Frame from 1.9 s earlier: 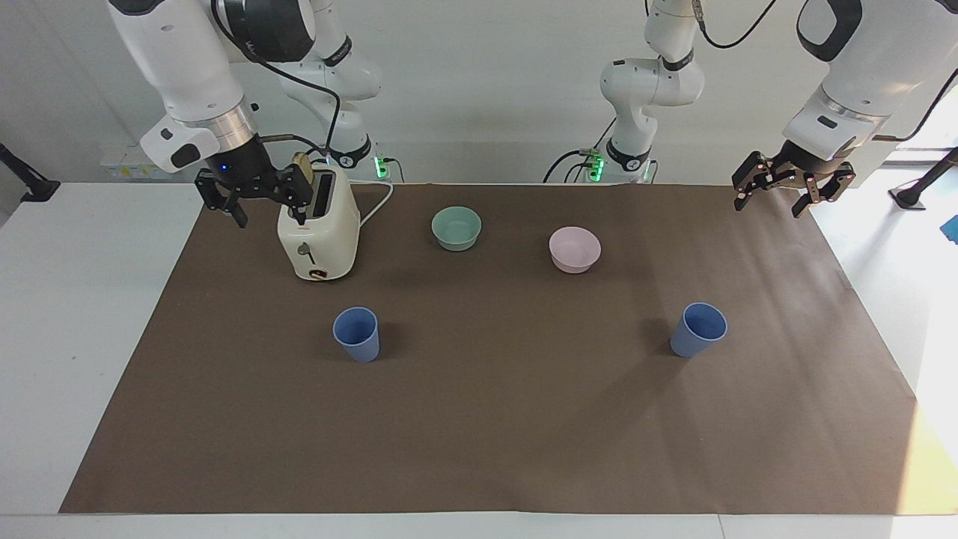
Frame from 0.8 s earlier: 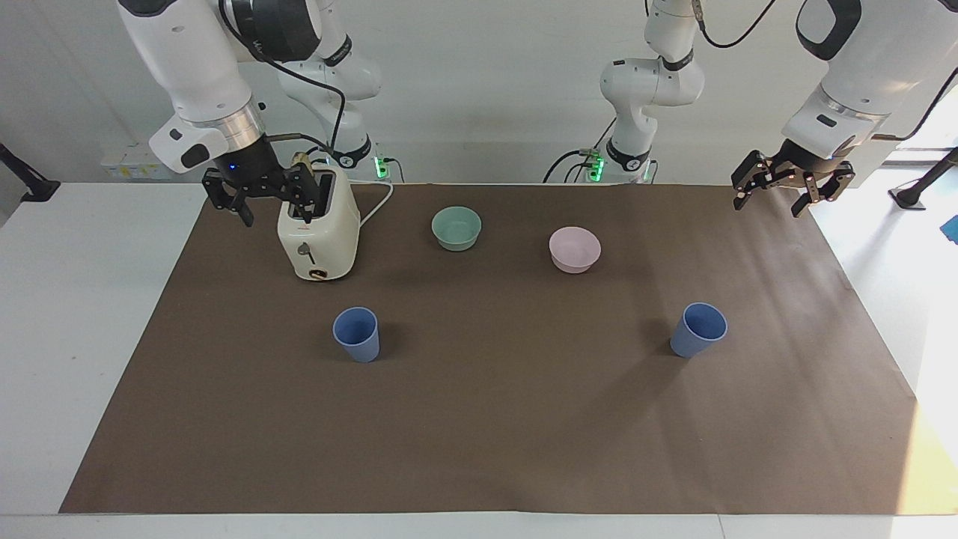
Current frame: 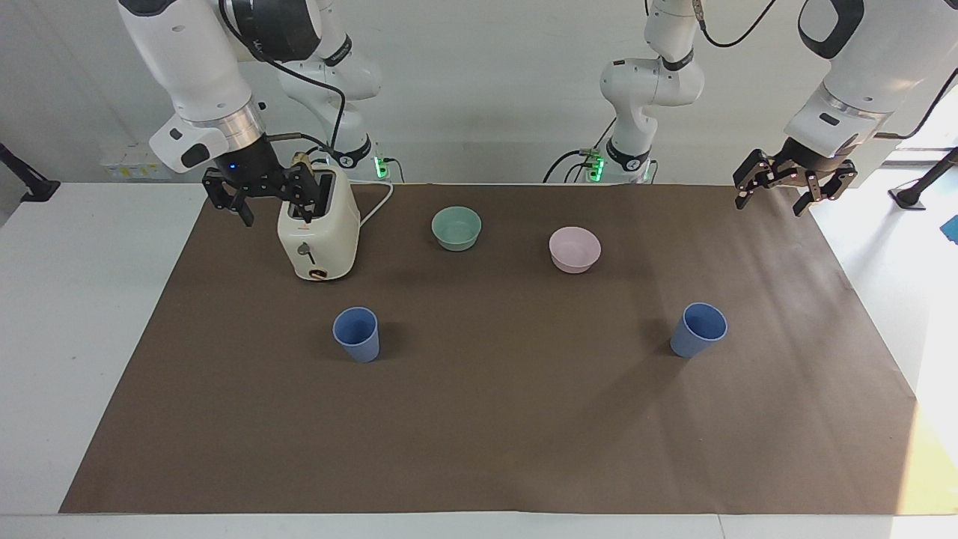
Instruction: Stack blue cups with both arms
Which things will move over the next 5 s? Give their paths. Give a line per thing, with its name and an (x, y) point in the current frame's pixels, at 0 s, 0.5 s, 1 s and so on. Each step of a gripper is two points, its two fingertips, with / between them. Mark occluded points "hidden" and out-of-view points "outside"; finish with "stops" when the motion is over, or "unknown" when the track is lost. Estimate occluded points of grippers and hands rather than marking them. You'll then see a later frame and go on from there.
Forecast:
blue cup: (698, 329) (698, 329) (698, 329) (698, 329) (698, 329) (698, 329) (698, 329) (698, 329) (698, 329) (686, 328) (655, 323)
robot's left gripper: (743, 203)/(797, 209) (746, 206)/(801, 211) (748, 208)/(803, 213) (747, 208)/(803, 215) (748, 211)/(804, 218) (740, 238)/(795, 245) (735, 282)/(787, 289) (718, 309)/(765, 316) (707, 332)/(740, 336) (711, 333)/(713, 334) (649, 325)/(650, 325)

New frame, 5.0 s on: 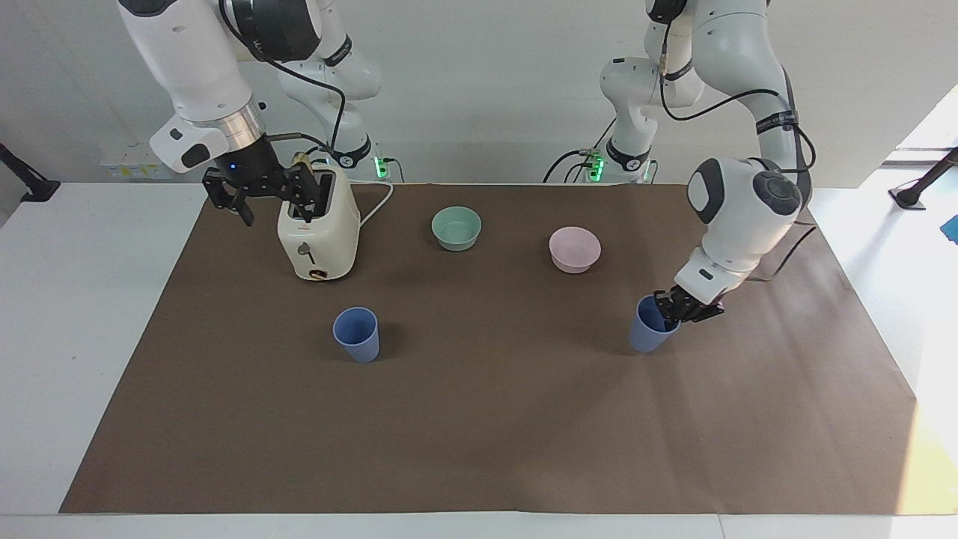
blue cup: (654, 323) (565, 311) (539, 305) stops
blue cup: (356, 334) (356, 334) (356, 334) (356, 334) (356, 334) (356, 334) (356, 334) (356, 334) (379, 324) (449, 297) (549, 273)
robot's left gripper: (648, 325)/(649, 325) (571, 313)/(573, 313) (549, 307)/(563, 308) (573, 301)/(616, 302) (668, 263)/(714, 266) (716, 254)/(766, 258) (729, 242)/(779, 247) (726, 221)/(777, 226) stops
robot's right gripper: (253, 222)/(307, 220) (252, 222)/(306, 220) (249, 231)/(304, 229) (258, 255)/(311, 252) (295, 318)/(344, 314) (307, 334)/(352, 330) (317, 334)/(355, 331) (341, 337)/(344, 337) (364, 320)/(366, 320) (464, 282)/(466, 282) (529, 266)/(531, 266)

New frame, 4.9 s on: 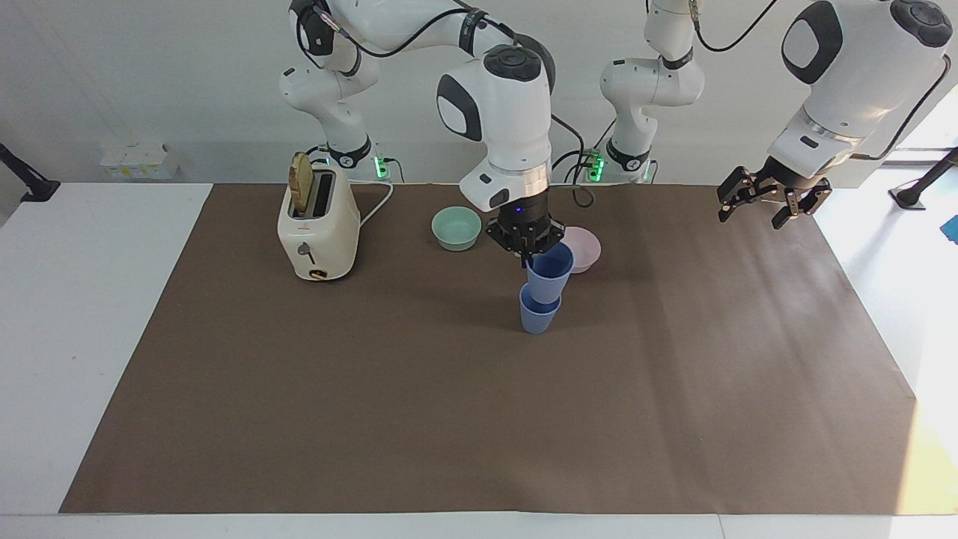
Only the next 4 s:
blue cup: (548, 273) (554, 276) (547, 283) (543, 292) (543, 301) stops
robot's left gripper: (725, 218)/(776, 224) (725, 218)/(776, 224) (725, 218)/(775, 224) (725, 218)/(775, 224) (725, 218)/(776, 224) (725, 218)/(776, 224) (725, 218)/(776, 223) (731, 207)/(782, 213) (742, 201)/(796, 205)
robot's right gripper: (524, 266)/(526, 266) (533, 270)/(535, 270) (525, 276)/(527, 276) (521, 287)/(525, 288) (499, 285)/(534, 291) (442, 256)/(490, 267) (339, 207)/(393, 214) (250, 185)/(309, 188) (246, 203)/(302, 204)

